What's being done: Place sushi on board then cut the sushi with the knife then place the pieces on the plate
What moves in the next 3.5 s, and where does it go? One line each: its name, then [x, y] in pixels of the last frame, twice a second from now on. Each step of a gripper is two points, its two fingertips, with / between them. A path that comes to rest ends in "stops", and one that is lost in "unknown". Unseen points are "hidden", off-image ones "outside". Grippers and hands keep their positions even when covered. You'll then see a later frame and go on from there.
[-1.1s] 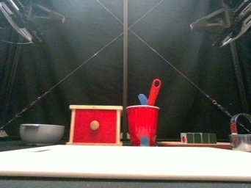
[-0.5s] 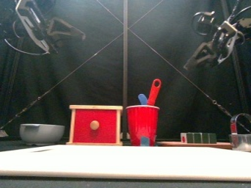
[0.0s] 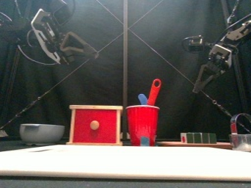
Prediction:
green toy sushi roll: [198, 138] [198, 138] [198, 138] [198, 138] [197, 137] [197, 127] [197, 111] [197, 102]
left gripper: [98, 55]/[96, 57] [101, 56]/[99, 59] [101, 57]/[100, 59] [101, 57]/[100, 59] [101, 58]/[100, 60] [100, 59]/[99, 61] [99, 60]/[97, 63] [97, 63]/[95, 66]
right gripper: [195, 92]/[194, 91] [201, 104]/[197, 103] [203, 120]/[195, 120] [202, 135]/[195, 134] [200, 141]/[196, 139] [198, 129]/[197, 128] [194, 112]/[199, 111] [191, 101]/[202, 101]

